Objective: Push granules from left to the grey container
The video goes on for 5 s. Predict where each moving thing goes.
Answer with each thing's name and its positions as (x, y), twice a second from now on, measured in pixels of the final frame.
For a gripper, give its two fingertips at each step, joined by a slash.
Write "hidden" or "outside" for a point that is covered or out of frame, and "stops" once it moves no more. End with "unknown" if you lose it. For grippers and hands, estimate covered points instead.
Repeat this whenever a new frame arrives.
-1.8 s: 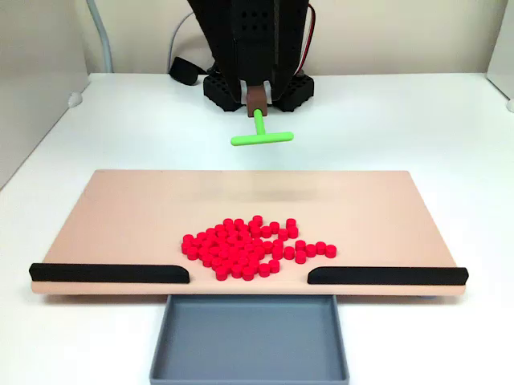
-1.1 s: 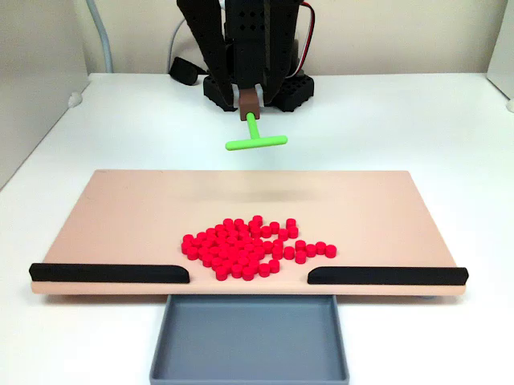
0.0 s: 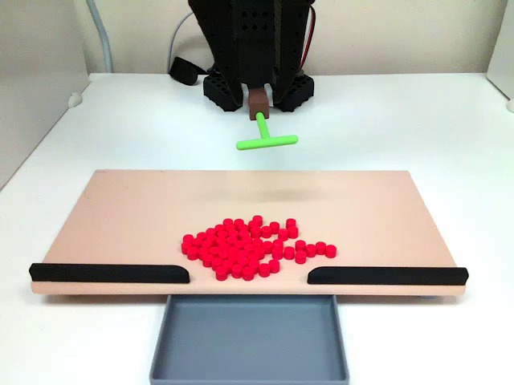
green T-shaped pusher with brown handle: (263, 122) (262, 122) (285, 121) (325, 126) (346, 150) (372, 178) (395, 194) (401, 220) (393, 234) (377, 240) (362, 244)
gripper: (253, 104)/(262, 103) (253, 104)/(262, 103) (260, 103)/(270, 103) (327, 97)/(337, 98) (368, 126)/(376, 130) (415, 153)/(421, 158) (435, 174)/(441, 179) (444, 201)/(449, 207) (438, 216)/(442, 222) (421, 225)/(424, 231) (405, 230)/(409, 237)

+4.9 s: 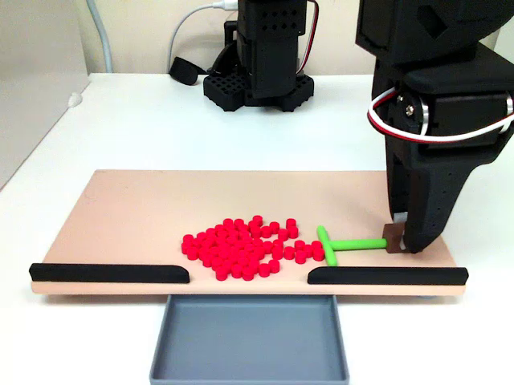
green T-shaped pusher with brown handle: (363, 244) (357, 245) (350, 246) (340, 246) (331, 248) (324, 251) (319, 254) (316, 257) (311, 262) (310, 224) (312, 157)
pile of red granules: (245, 248) (245, 248) (244, 248) (242, 248) (241, 248) (239, 249) (237, 250) (236, 252) (235, 255) stops
gripper: (406, 230)/(409, 237) (394, 232)/(398, 239) (385, 234)/(388, 241) (372, 237)/(375, 243) (364, 237)/(368, 244) (355, 239)/(359, 246) (349, 240)/(353, 246) (343, 241)/(348, 247) (335, 241)/(341, 247) (336, 231)/(344, 235) (348, 155)/(358, 157)

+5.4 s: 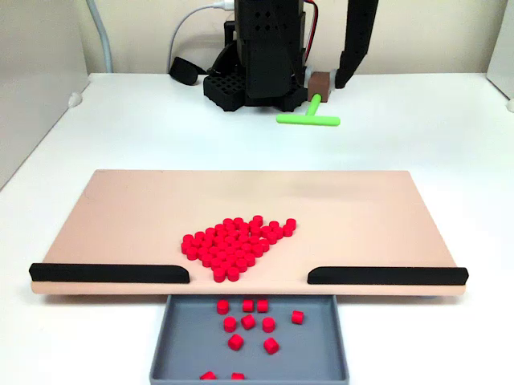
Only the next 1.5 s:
green T-shaped pusher with brown handle: (314, 103) (286, 96) (274, 96) (271, 95)
gripper: (317, 88)/(327, 89) (273, 80)/(282, 79) (266, 81)/(275, 80) (264, 80)/(273, 80)

